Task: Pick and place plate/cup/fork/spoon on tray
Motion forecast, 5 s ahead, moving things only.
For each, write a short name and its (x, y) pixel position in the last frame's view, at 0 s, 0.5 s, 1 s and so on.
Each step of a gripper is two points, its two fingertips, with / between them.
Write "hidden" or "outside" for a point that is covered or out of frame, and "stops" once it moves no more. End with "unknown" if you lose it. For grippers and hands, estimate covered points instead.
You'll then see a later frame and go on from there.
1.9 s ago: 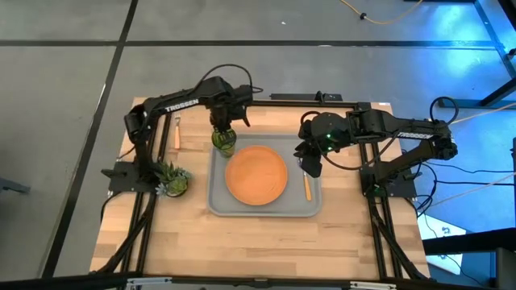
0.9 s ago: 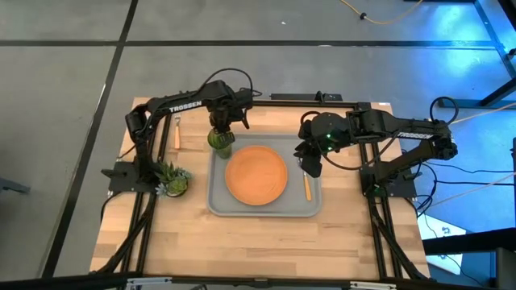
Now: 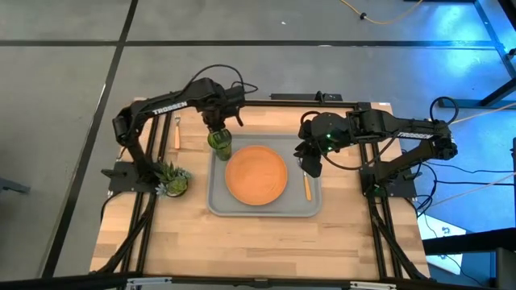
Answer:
robot's left gripper: (214, 126)/(215, 128) (196, 113)/(198, 115) (183, 112)/(186, 113) (181, 119)/(184, 119) (183, 120)/(186, 120) (187, 107)/(189, 107) (190, 112)/(192, 114) (184, 116)/(187, 116) (182, 116)/(185, 117) (190, 114)/(192, 115) (187, 112)/(189, 114)

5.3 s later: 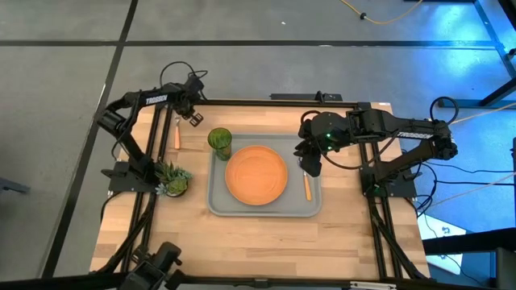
robot's left gripper: (183, 111)/(185, 113) (179, 108)/(182, 110) (181, 109)/(184, 110) (186, 111)/(188, 113) (195, 121)/(196, 123) (178, 125)/(180, 126) (179, 125)/(181, 126) (180, 124)/(182, 126) (180, 124)/(183, 125) (182, 125)/(182, 125) (188, 123)/(188, 123)

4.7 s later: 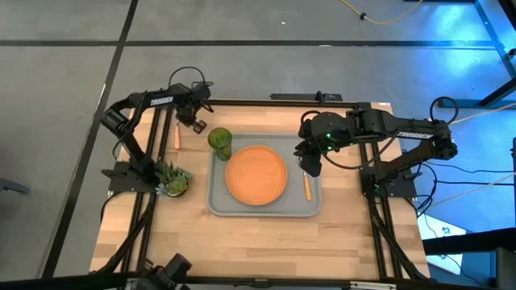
robot's left gripper: (186, 124)/(186, 124) (185, 124)/(185, 124) (181, 124)/(182, 125) (181, 123)/(184, 125) (182, 116)/(185, 117) (178, 110)/(181, 111) (183, 112)/(186, 113) (189, 123)/(189, 123) (180, 131)/(180, 131) (178, 139)/(178, 139) (170, 142)/(170, 142)

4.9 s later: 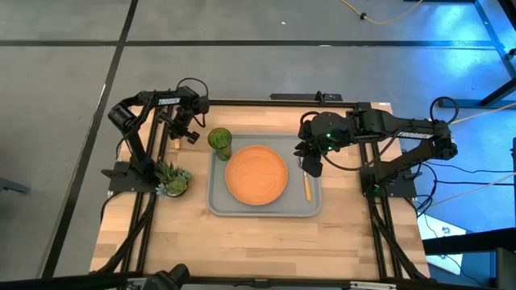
fork with peach handle: (177, 133) (177, 133) (179, 133) (181, 134) (189, 132) stops
robot's left gripper: (170, 139)/(170, 139) (171, 147)/(171, 147) (175, 147)/(175, 147) (178, 148)/(178, 148) (190, 143)/(190, 143) (192, 139)/(192, 139) (187, 129)/(187, 129) (183, 129)/(186, 129) (186, 123)/(189, 123) (190, 120)/(193, 120) (187, 125)/(189, 124)
robot's right gripper: (295, 154)/(296, 149) (295, 154)/(296, 149) (295, 154)/(296, 149) (295, 154)/(296, 149) (295, 154)/(296, 149) (295, 154)/(296, 149) (295, 154)/(296, 149) (295, 154)/(296, 149) (287, 141)/(289, 136) (279, 119)/(281, 115) (278, 105)/(280, 100)

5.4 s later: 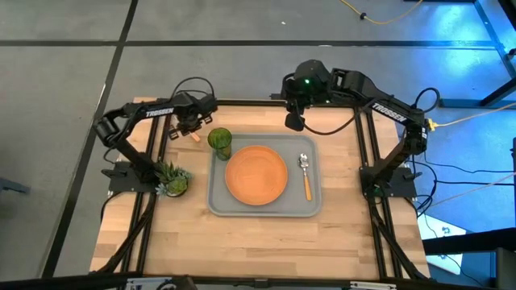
robot's left gripper: (187, 131)/(190, 130) (184, 123)/(186, 122) (181, 120)/(184, 118) (182, 124)/(185, 122) stops

